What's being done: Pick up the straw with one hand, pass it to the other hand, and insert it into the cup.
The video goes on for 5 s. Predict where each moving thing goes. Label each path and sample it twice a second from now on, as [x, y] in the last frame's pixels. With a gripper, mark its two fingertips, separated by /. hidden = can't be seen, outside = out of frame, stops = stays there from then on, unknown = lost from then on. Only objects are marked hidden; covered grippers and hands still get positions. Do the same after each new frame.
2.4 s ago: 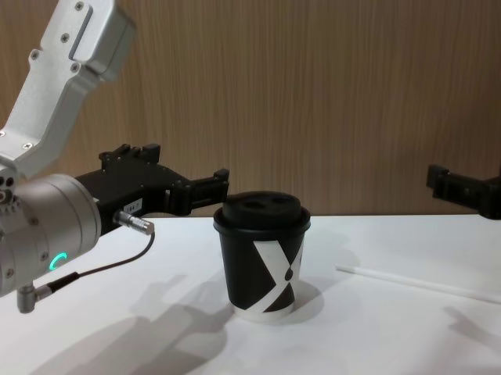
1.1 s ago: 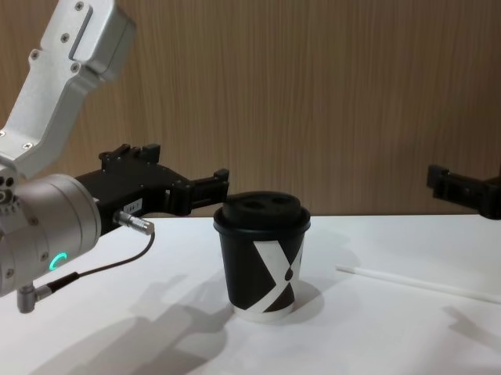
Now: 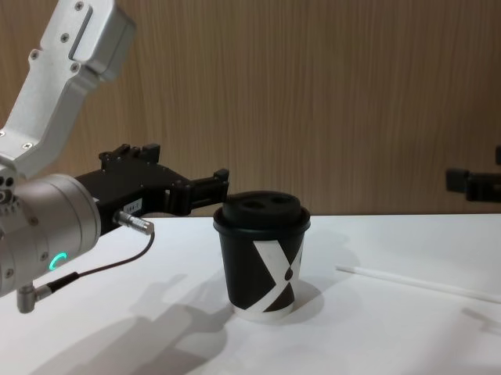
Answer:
right gripper: [452, 180]/[499, 155] [463, 202]/[499, 176] [471, 222]/[499, 201] [470, 249]/[497, 223] [465, 263]/[492, 237] [460, 277]/[487, 252] [452, 284]/[478, 257] [447, 290]/[472, 263] [448, 294]/[469, 270] [452, 295]/[466, 277] [461, 294]/[465, 286]

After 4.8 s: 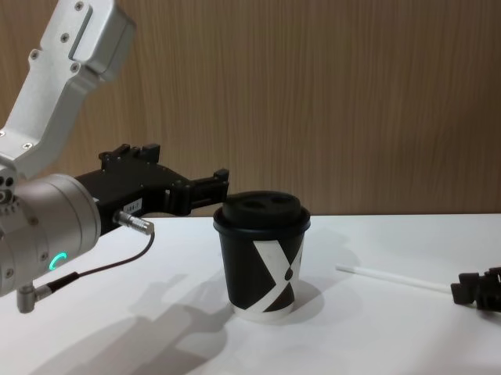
white straw: [426, 285] [433, 287] [441, 247] [449, 150] [420, 54] [388, 38] [356, 22] [330, 9] stops
left gripper: [223, 176]/[154, 151] [223, 176]/[154, 151] [223, 176]/[154, 151] [223, 176]/[154, 151] [223, 176]/[154, 151] [222, 163]/[153, 140] [221, 150]/[151, 130] [221, 129]/[151, 112] [227, 69]/[159, 66] [228, 23]/[170, 45] [232, 7]/[190, 42]
right gripper: [457, 295]/[464, 284] [466, 293]/[467, 289] [470, 252]/[471, 249] [475, 159]/[478, 157] [447, 66]/[450, 69] [406, 43]/[409, 46] [365, 20]/[368, 24] [331, 1]/[334, 5] [328, 0]/[331, 5] stops

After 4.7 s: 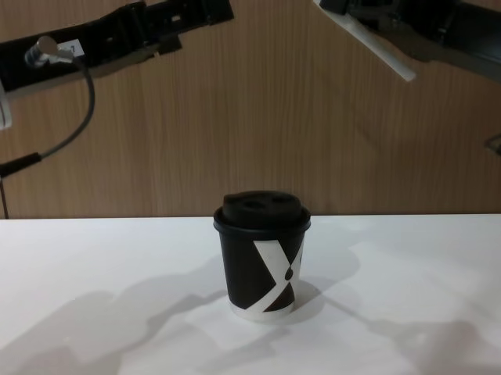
left gripper: [227, 9]/[175, 43] [235, 6]/[199, 41] [244, 3]/[223, 39] [252, 0]/[247, 37] [260, 0]/[263, 25] [266, 0]/[271, 9] [271, 0]/[275, 0] [275, 0]/[280, 0] [278, 0]/[282, 0] [279, 0]/[281, 0] [276, 0]/[278, 0]

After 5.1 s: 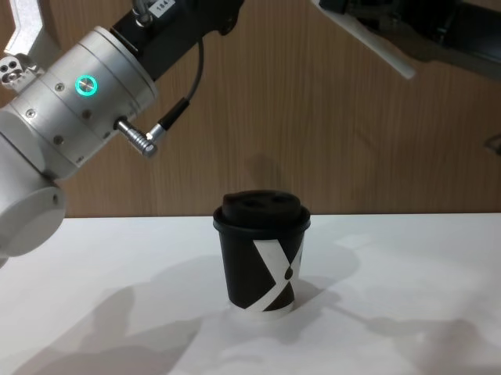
white straw: [324, 7] [322, 8] [295, 32] [271, 55] [261, 70] [253, 76] [247, 81] [247, 94] [253, 106] [263, 115] [277, 124]
left gripper: [276, 0]/[277, 0] [272, 0]/[273, 0] [253, 0]/[254, 0] [243, 0]/[242, 0] [246, 1]/[242, 4] [245, 5]/[240, 9] [241, 13]/[236, 16] [243, 25]/[237, 29] [248, 38]/[243, 40] [264, 51]/[258, 53] [284, 66]/[278, 69]
right gripper: [325, 0]/[329, 5] [319, 0]/[335, 11] [315, 0]/[340, 15] stops

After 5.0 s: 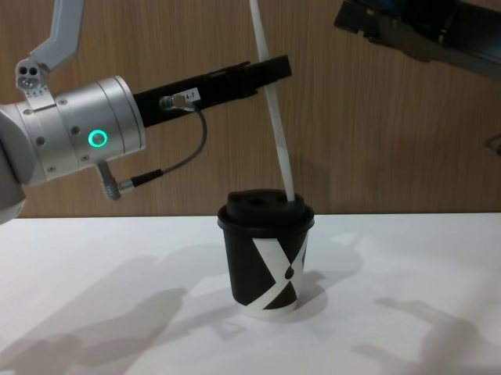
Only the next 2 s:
white straw: [277, 124] [286, 173] [286, 184] stops
left gripper: [284, 66]/[278, 69] [306, 70]/[278, 77] [302, 70]/[251, 83] [283, 80]/[227, 93] [272, 89]/[216, 101]
right gripper: [313, 0]/[341, 16] [313, 0]/[341, 16] [314, 0]/[342, 15] [320, 2]/[355, 21] [326, 4]/[369, 34]

